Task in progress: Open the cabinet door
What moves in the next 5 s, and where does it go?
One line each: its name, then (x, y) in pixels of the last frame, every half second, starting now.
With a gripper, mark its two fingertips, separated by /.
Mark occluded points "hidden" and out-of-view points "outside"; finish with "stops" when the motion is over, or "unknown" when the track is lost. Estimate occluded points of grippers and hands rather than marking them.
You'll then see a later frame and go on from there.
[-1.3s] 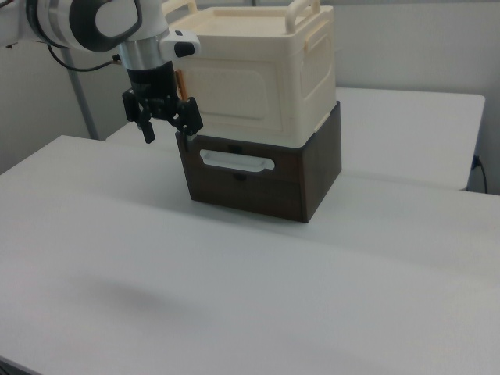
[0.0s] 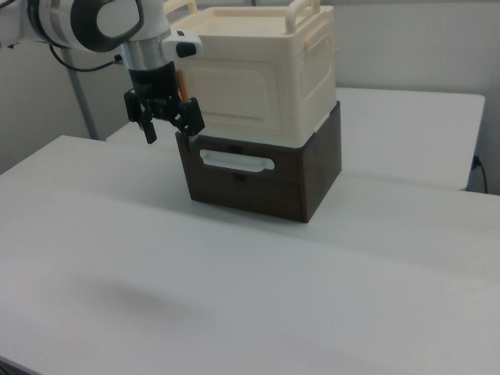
gripper: (191, 150)/(155, 142) (193, 151)/(155, 144) (197, 147)/(157, 142) (194, 126)/(162, 124) (187, 104)/(162, 103) (183, 88)/(169, 87) (183, 80)/(169, 79) (189, 77)/(173, 76) (185, 79)/(171, 78) (183, 74)/(173, 73) (181, 74)/(176, 74)

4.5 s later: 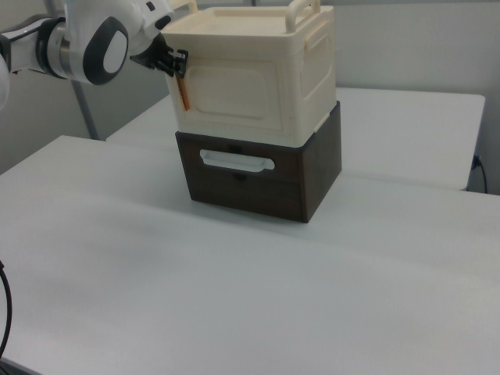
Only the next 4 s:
cream cabinet door with copper handle: (229, 93) (228, 94) (228, 96) (225, 102) (223, 108) (236, 122) (249, 124) (261, 126) (269, 127)
gripper: (183, 74)/(174, 73) (181, 74)/(176, 74) (176, 81)/(171, 80) (169, 90)/(164, 89) (185, 116)/(163, 114) (239, 146)/(195, 141) (275, 157)/(229, 149) (223, 134)/(181, 127) (180, 134)/(142, 129)

